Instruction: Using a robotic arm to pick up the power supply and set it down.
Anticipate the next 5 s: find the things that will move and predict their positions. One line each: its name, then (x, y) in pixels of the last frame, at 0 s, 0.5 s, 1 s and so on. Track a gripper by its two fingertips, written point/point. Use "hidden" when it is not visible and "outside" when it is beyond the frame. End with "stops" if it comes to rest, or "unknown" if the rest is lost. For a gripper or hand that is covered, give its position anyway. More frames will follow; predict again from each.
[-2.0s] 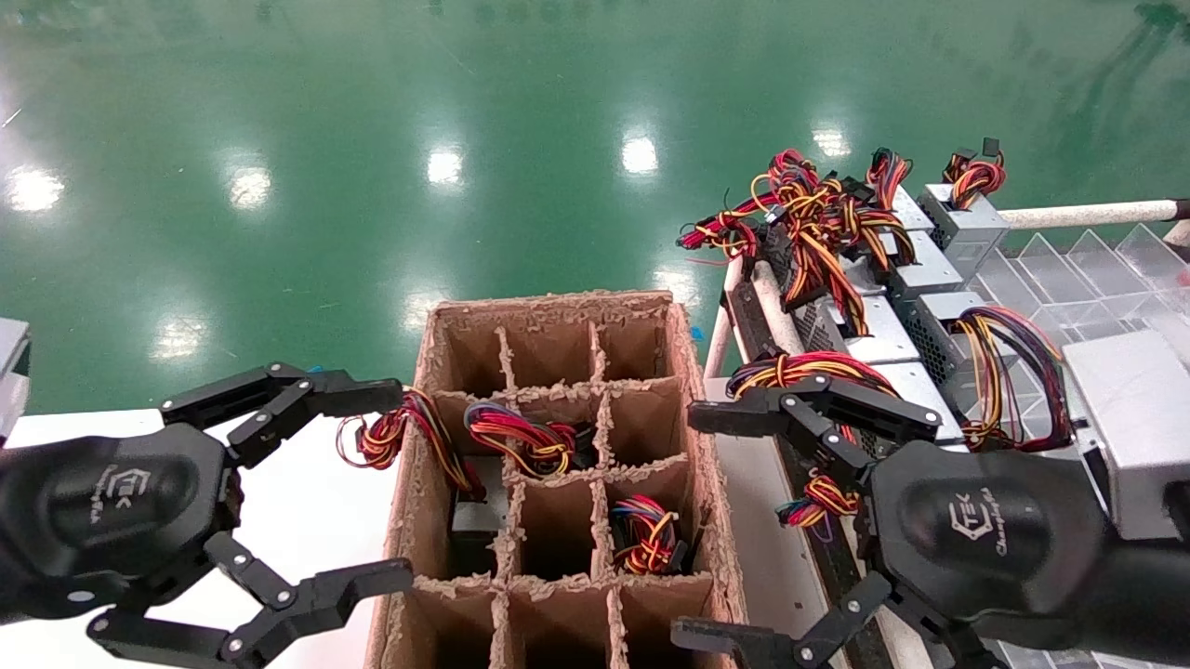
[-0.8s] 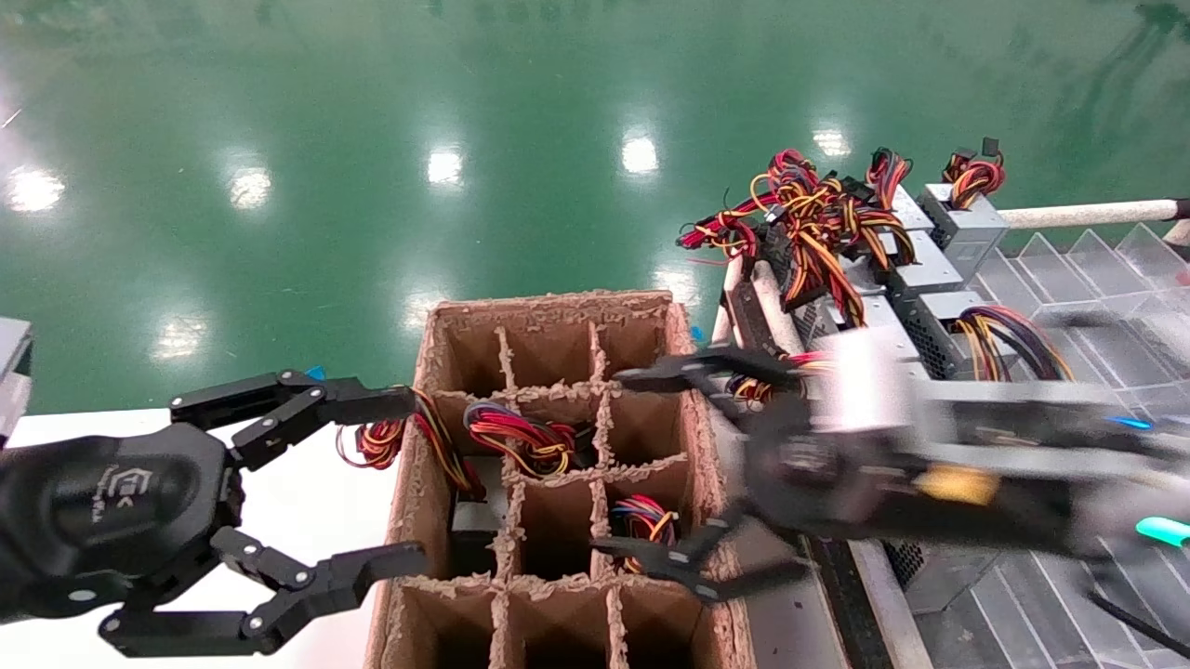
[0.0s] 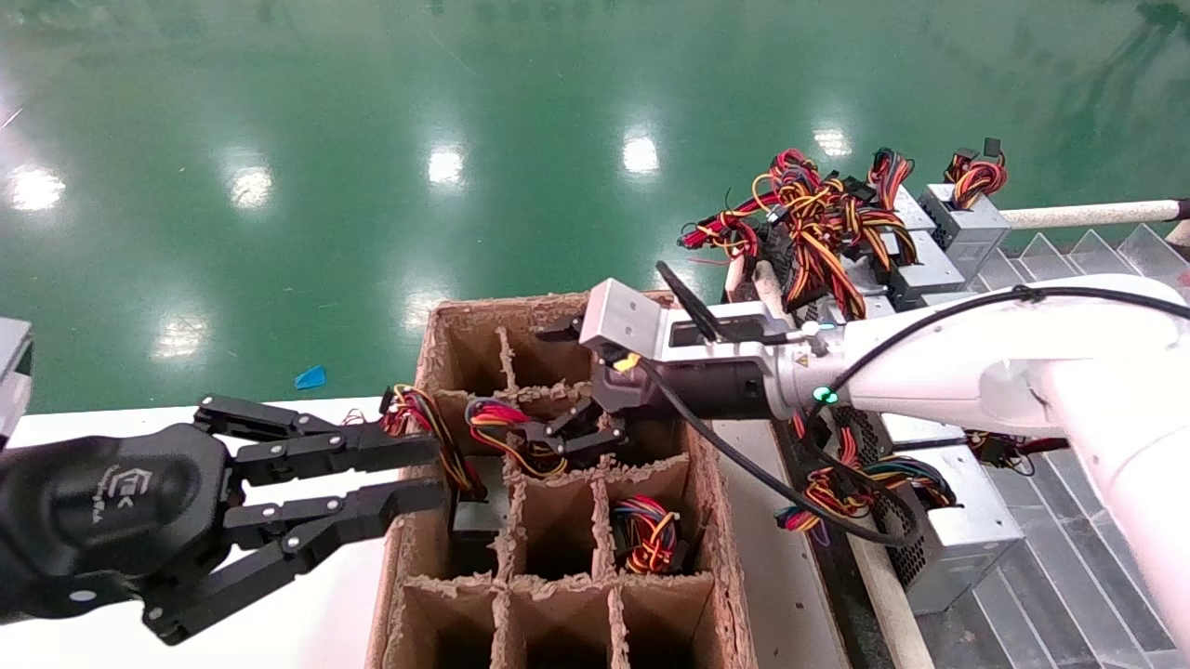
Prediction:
gray power supply with colored cables: (548, 459) (548, 459) (548, 460) (550, 460) (559, 433) (595, 330) (725, 149) (988, 54) (1125, 205) (1066, 261) (1046, 265)
robot's left gripper: (436, 495)/(433, 441) (438, 474)/(437, 461) stops
robot's right gripper: (526, 426)/(545, 348) (514, 424)/(527, 368) (512, 433)/(516, 409) (514, 436)/(514, 430) (539, 358)/(539, 352) (560, 186)/(559, 180) outside outside outside (1154, 134)/(1156, 129) (1097, 128)/(1098, 122)

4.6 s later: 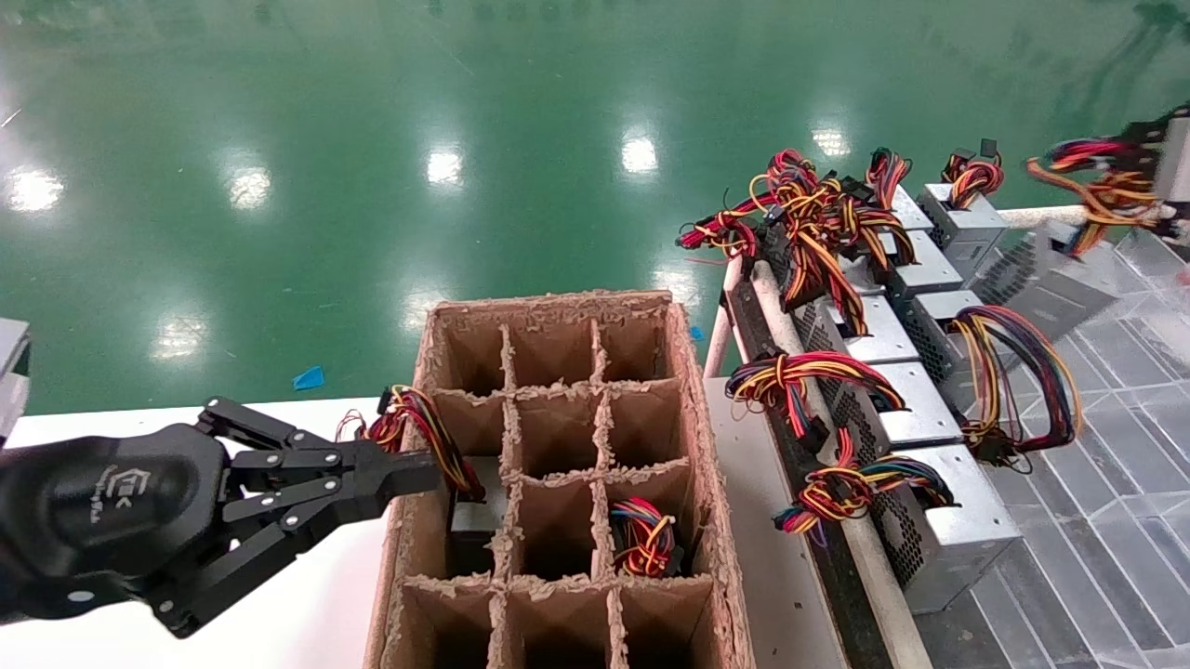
gray power supply with colored cables: (1049, 269) (1046, 264) (1043, 258) (1027, 252) (992, 257) (976, 262) stops
robot's left gripper: (438, 471)/(438, 463) (438, 471)/(438, 463) (438, 471)/(438, 463) (438, 471)/(438, 463) (438, 471)/(438, 463) (438, 471)/(438, 463) (438, 471)/(438, 463) (438, 471)/(438, 463) (438, 471)/(438, 463) (438, 474)/(437, 460) (436, 499)/(432, 438)
robot's right gripper: (1138, 136)/(1140, 131) (1089, 125)/(1090, 120) (1107, 126)/(1109, 121) (1095, 131)/(1096, 126) (1029, 150)/(1030, 146) (1002, 163)/(1003, 158) (984, 156)/(989, 138) (917, 188)/(936, 134) (835, 260)/(866, 178) (768, 348)/(800, 249) (721, 487)/(742, 359)

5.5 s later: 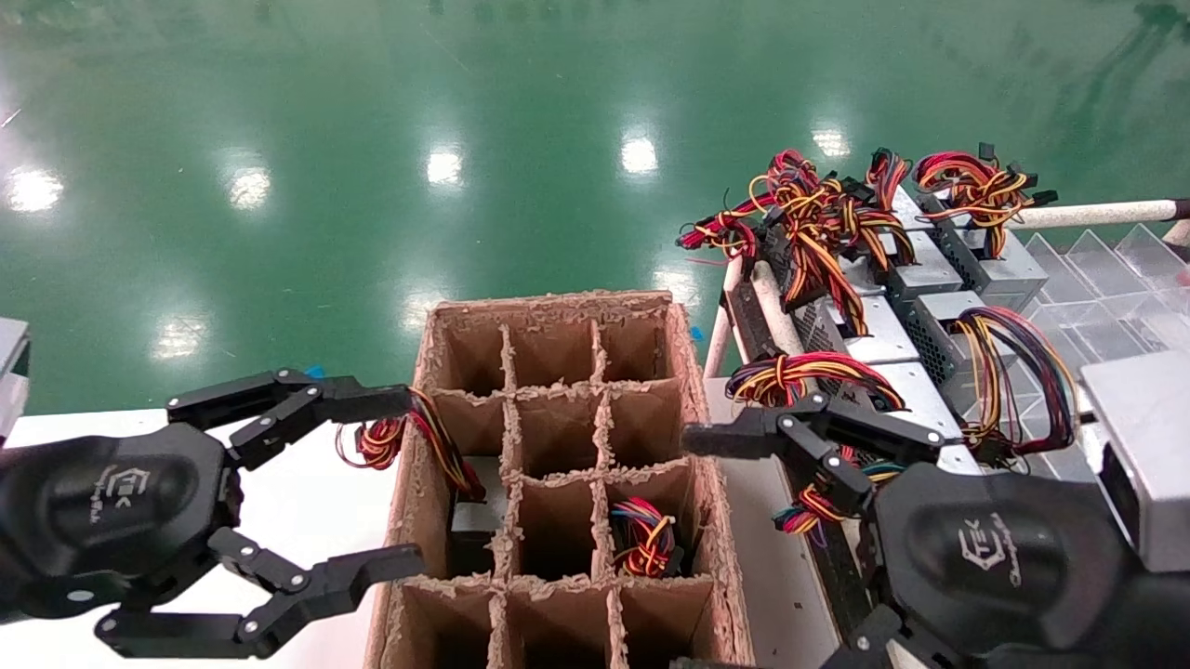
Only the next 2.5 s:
robot's left gripper: (422, 540)/(416, 409) (408, 565)/(402, 394) stops
robot's right gripper: (710, 636)/(714, 459) (711, 623)/(716, 451) (711, 614)/(717, 446) stops

